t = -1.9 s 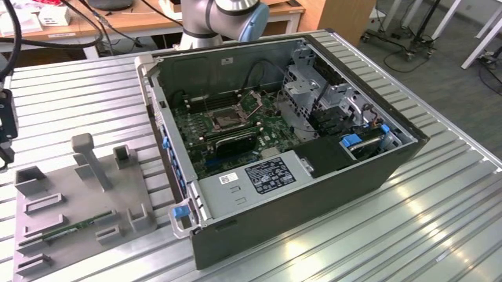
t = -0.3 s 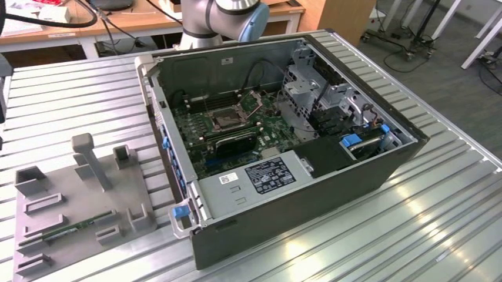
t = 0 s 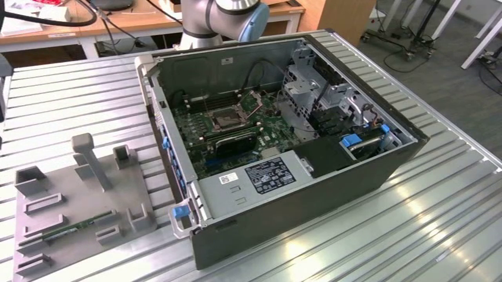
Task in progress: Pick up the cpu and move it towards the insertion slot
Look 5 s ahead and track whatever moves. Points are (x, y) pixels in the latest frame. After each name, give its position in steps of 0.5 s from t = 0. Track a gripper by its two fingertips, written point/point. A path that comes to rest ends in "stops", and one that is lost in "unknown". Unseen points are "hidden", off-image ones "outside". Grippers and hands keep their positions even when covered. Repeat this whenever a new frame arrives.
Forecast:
gripper: (57, 189)/(19, 199) (57, 188)/(18, 198) (56, 188)/(18, 198) (57, 187)/(19, 198) (58, 187)/(20, 198) (59, 187)/(21, 198) (60, 187)/(22, 197) (61, 187)/(23, 197) (63, 186)/(25, 197) (65, 185)/(28, 196) (68, 184)/(31, 195)

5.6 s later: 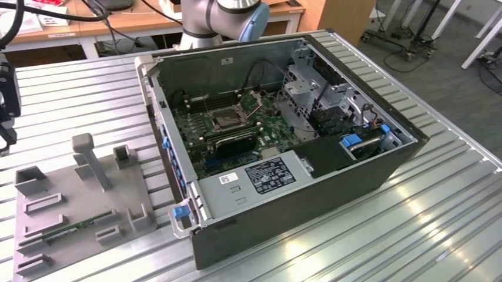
square silver CPU chip: (0, 146) (0, 146) (1, 145) (2, 143) (4, 142) (9, 140) (13, 139) (17, 138) (22, 137) (27, 135) (32, 134)
gripper: (71, 184)/(34, 194) (71, 184)/(34, 194) (74, 183)/(37, 193) (77, 182)/(41, 192) (81, 181)/(45, 191) (86, 180)/(50, 190) (90, 179)/(55, 188) (95, 177)/(60, 187) (99, 176)/(65, 186) (104, 175)/(70, 184) (108, 174)/(75, 183)

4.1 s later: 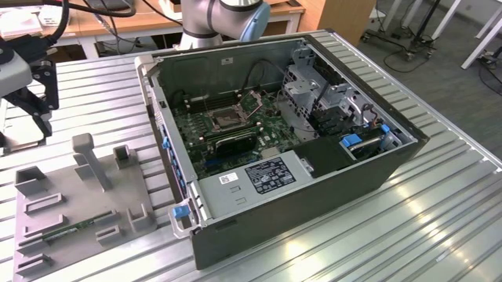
square silver CPU chip: (23, 136) (28, 135) (33, 134) (38, 132) (44, 131) (52, 129) (60, 127) (69, 126) (77, 124) (86, 122) (93, 120)
gripper: (100, 176)/(66, 186) (105, 175)/(71, 184) (109, 174)/(76, 183) (113, 172)/(80, 182) (118, 171)/(85, 180) (123, 170)/(91, 179) (130, 168)/(99, 177) (137, 166)/(106, 175) (144, 164)/(114, 173) (151, 162)/(121, 171) (157, 161)/(127, 169)

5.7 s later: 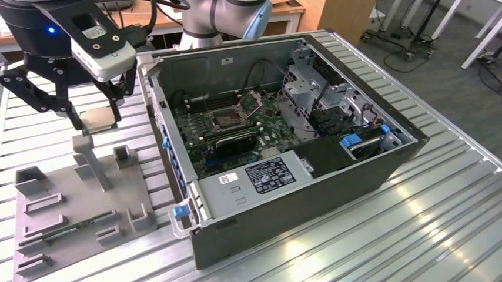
square silver CPU chip: (98, 119) (100, 118) (102, 118) (106, 117) (112, 116) (117, 115) (123, 114) (128, 113) (133, 112) (138, 111) (143, 109)
gripper: (159, 160)/(131, 168) (160, 160)/(131, 168) (162, 159)/(133, 167) (166, 158)/(138, 166) (171, 157)/(143, 165) (176, 156)/(148, 163) (180, 154)/(153, 162) (184, 153)/(158, 161) (188, 152)/(162, 160) (192, 151)/(166, 159) (197, 150)/(171, 157)

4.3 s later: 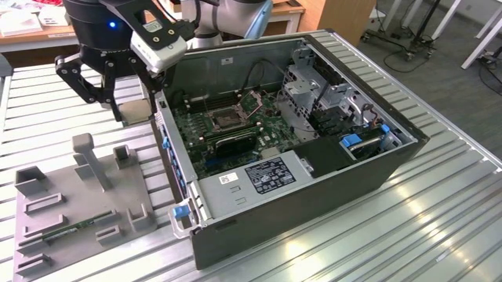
square silver CPU chip: (136, 111) (141, 110) (147, 108) (154, 107) (162, 105) (169, 104) (175, 103) (181, 101) (187, 100) (192, 99) (198, 98)
gripper: (191, 152)/(164, 159) (195, 150)/(169, 158) (200, 149)/(174, 156) (206, 148)/(181, 155) (212, 146)/(188, 153) (218, 144)/(194, 151) (224, 143)/(200, 149) (228, 142)/(205, 148) (233, 140)/(210, 147) (237, 139)/(214, 146) (242, 138)/(219, 144)

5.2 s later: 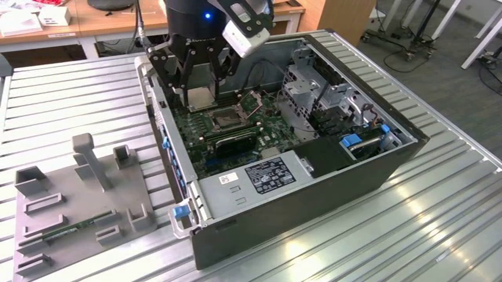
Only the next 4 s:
square silver CPU chip: (200, 98) (204, 97) (209, 96) (213, 96) (213, 96) (213, 96) (214, 95) (216, 95) (220, 94)
gripper: (244, 137)/(221, 144) (248, 136)/(226, 143) (251, 135)/(229, 142) (253, 135)/(232, 141) (254, 135)/(232, 141) (254, 135)/(232, 141) (254, 135)/(233, 141) (256, 134)/(235, 140) (259, 133)/(238, 139)

